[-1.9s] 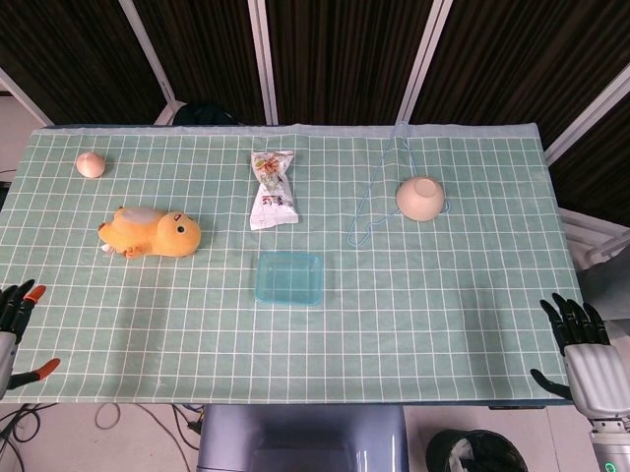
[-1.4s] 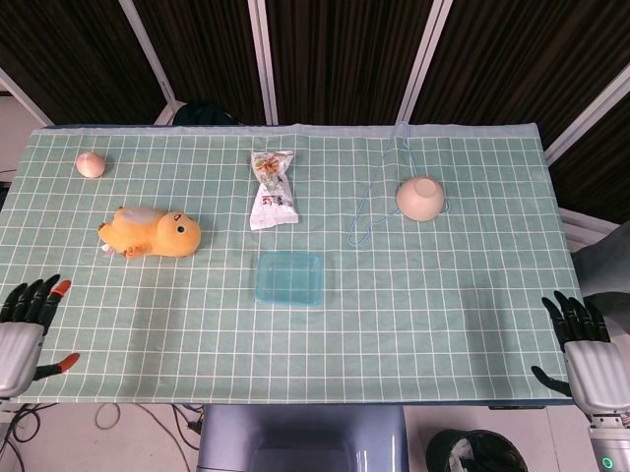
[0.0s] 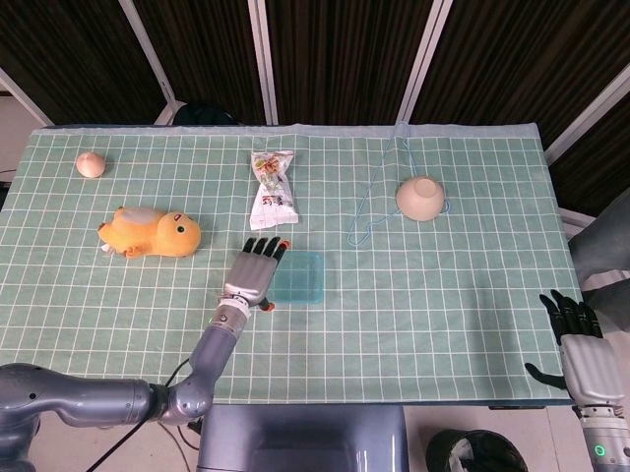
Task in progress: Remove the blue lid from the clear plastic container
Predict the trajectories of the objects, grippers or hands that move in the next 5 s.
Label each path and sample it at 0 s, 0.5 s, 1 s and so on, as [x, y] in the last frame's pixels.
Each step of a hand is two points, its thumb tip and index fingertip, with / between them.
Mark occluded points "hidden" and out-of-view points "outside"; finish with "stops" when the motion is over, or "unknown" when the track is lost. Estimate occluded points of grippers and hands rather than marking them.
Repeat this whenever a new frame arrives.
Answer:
blue plastic lid: [289, 278] [292, 277] [313, 286] [330, 301] [341, 308] [341, 311] [341, 314] [341, 313] stops
clear plastic container: [289, 280] [292, 279] [313, 288] [330, 303] [341, 310] stops
left robot hand: [273, 307]/[289, 242] [288, 308]/[302, 245] [302, 312]/[325, 255] [315, 325]/[346, 271] [326, 331]/[359, 278] stops
right robot hand: [526, 364]/[539, 295] [524, 363]/[538, 294] [515, 366]/[527, 296] [459, 365]/[461, 297] [388, 359]/[386, 293] [359, 352]/[362, 287] [347, 348]/[356, 283] [351, 347]/[361, 281] [356, 345]/[370, 279] [358, 343]/[376, 278] [356, 340]/[378, 275]

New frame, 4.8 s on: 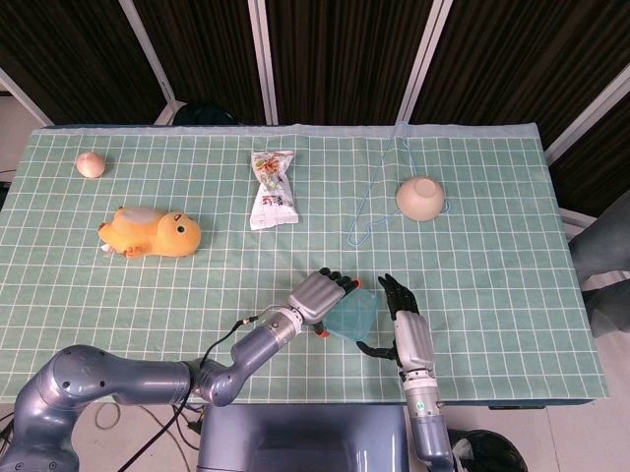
blue plastic lid: [344, 310] [344, 307] [344, 306] [348, 310] [347, 312] [343, 312] [338, 311] [337, 306] [338, 301] [341, 292] [353, 273]
left robot hand: [328, 334]/[359, 282] [327, 332]/[359, 280] [326, 334]/[360, 281] [330, 340]/[365, 283] [330, 342]/[365, 284] [326, 342]/[362, 282] [320, 338]/[358, 281] [317, 332]/[355, 274] [312, 331]/[351, 276] [313, 321]/[352, 262] [301, 307]/[338, 246]
right robot hand: [357, 342]/[378, 277] [354, 337]/[377, 271] [350, 331]/[379, 265] [355, 334]/[380, 266] [359, 329]/[376, 281] [363, 319]/[363, 304] [362, 318]/[361, 310] [362, 315]/[360, 308] [363, 315]/[362, 311] [354, 306]/[355, 301] [358, 281]/[359, 275]

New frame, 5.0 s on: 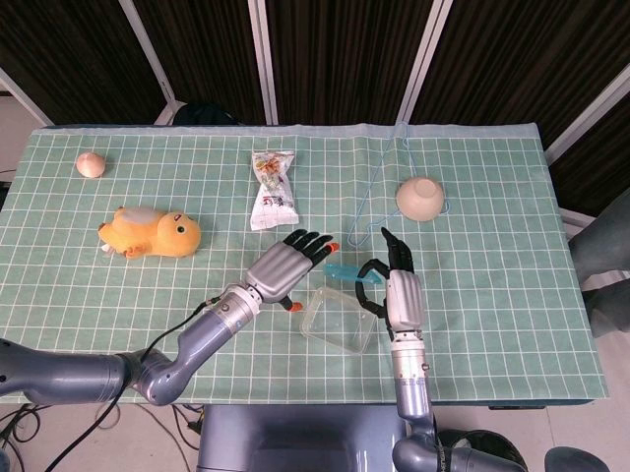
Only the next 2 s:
blue plastic lid: [353, 273] [375, 261] [400, 241] stops
left robot hand: [301, 307]/[338, 246] [291, 299]/[325, 236] [272, 294]/[303, 229] [239, 304]/[267, 235] [140, 346]/[153, 275]
right robot hand: [358, 281]/[359, 275] [376, 266]/[377, 260] [409, 234]/[430, 181] [448, 252]/[470, 197] [493, 340]/[503, 273]

